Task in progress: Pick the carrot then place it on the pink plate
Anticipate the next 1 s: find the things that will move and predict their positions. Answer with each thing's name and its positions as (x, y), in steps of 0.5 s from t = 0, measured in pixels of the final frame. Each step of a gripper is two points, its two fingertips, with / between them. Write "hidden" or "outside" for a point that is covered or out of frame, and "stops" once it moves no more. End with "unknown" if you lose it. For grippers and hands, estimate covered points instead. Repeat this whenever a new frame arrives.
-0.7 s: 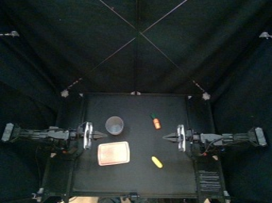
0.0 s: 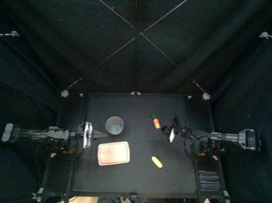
right gripper: (162, 132)/(162, 128) (158, 128)/(161, 123) (153, 127)/(159, 122)

